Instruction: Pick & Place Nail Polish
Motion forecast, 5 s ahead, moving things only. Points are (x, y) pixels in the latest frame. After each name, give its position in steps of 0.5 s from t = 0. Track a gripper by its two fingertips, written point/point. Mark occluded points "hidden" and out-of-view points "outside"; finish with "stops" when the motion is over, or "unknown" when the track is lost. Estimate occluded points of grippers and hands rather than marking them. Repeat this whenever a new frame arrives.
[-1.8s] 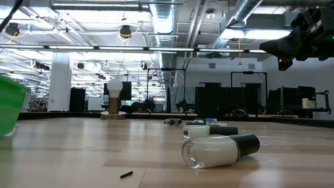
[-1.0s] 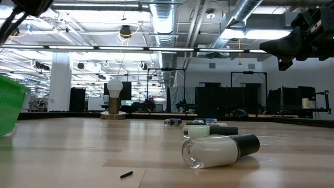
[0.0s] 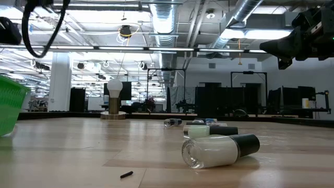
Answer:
blue nail polish bottle: (210, 121) (210, 121) (210, 121) (210, 121) (210, 121) (210, 121) (210, 121) (210, 121) (210, 121) (209, 121) (89, 120)
robot's right gripper: (261, 47)/(261, 47) (261, 47)/(261, 47) (261, 47)/(261, 47) (261, 47)/(261, 47) (262, 32)/(262, 32) (251, 22)/(250, 29) (222, 66)/(226, 70) (212, 109)/(212, 109) (213, 127)/(213, 126) (214, 127)/(214, 127) (191, 70)/(191, 71)

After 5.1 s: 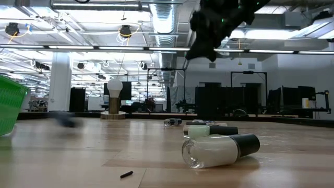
robot's right gripper: (188, 57)/(188, 58) (192, 56)/(192, 59) (199, 59)/(200, 64) stops

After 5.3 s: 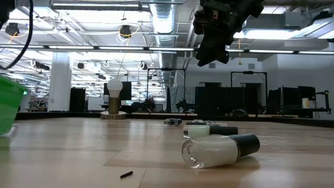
robot's left gripper: outside outside outside outside outside outside outside (117, 23)/(117, 12) (152, 67)/(158, 61) (169, 101)/(178, 100) (173, 116)/(184, 116)
robot's right gripper: (199, 58)/(201, 64) (199, 58)/(201, 64) (201, 59)/(202, 65) (204, 58)/(204, 64) (204, 58)/(204, 64) (204, 58)/(205, 64) (205, 58)/(205, 64) (208, 15)/(206, 24) outside outside outside

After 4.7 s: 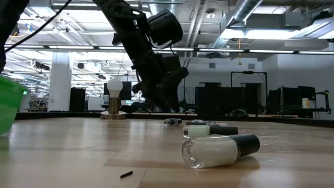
clear nail polish bottle with black cap: (173, 122) (160, 121) (148, 121) (145, 122) (144, 122) (144, 122) (144, 122) (146, 122) hidden hidden hidden
robot's left gripper: (168, 111)/(178, 110) (172, 126)/(182, 127) (173, 128)/(174, 128) (158, 82)/(162, 81) (140, 105)/(148, 105) (132, 117)/(137, 119) (138, 121)/(142, 125) (139, 131)/(140, 132) (138, 121)/(139, 121) (122, 51)/(122, 49) outside

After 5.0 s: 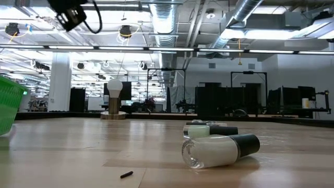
white nail polish bottle with black cap: (198, 123) (198, 123) (198, 123) (198, 123) (198, 123) (198, 123) (198, 123) (198, 123) (197, 122) (193, 122) (176, 122)
robot's left gripper: outside (10, 17)/(2, 9) outside outside outside (125, 35)/(125, 35) (169, 57)/(170, 54) (194, 74)/(204, 68) (195, 100)/(208, 98) (187, 120)/(200, 121) (173, 117)/(184, 120)
robot's right gripper: outside outside outside outside outside (268, 1)/(268, 1) (268, 1)/(268, 1) (268, 2)/(268, 2) (269, 3)/(269, 3) stops

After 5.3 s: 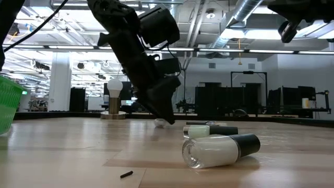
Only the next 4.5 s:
robot's left gripper: (164, 119)/(173, 123) (163, 94)/(171, 94) (157, 95)/(170, 94) (149, 123)/(164, 126) (143, 133)/(152, 135) (145, 130)/(150, 131) (153, 87)/(157, 85) (111, 18)/(110, 8) outside outside
robot's right gripper: (269, 7)/(269, 7) (269, 10)/(269, 10) (269, 12)/(269, 12) (269, 12)/(269, 12) (269, 12)/(269, 12) (269, 12)/(269, 12) (269, 12)/(269, 12) (269, 12)/(269, 12) (269, 13)/(269, 13) (267, 18)/(267, 18)

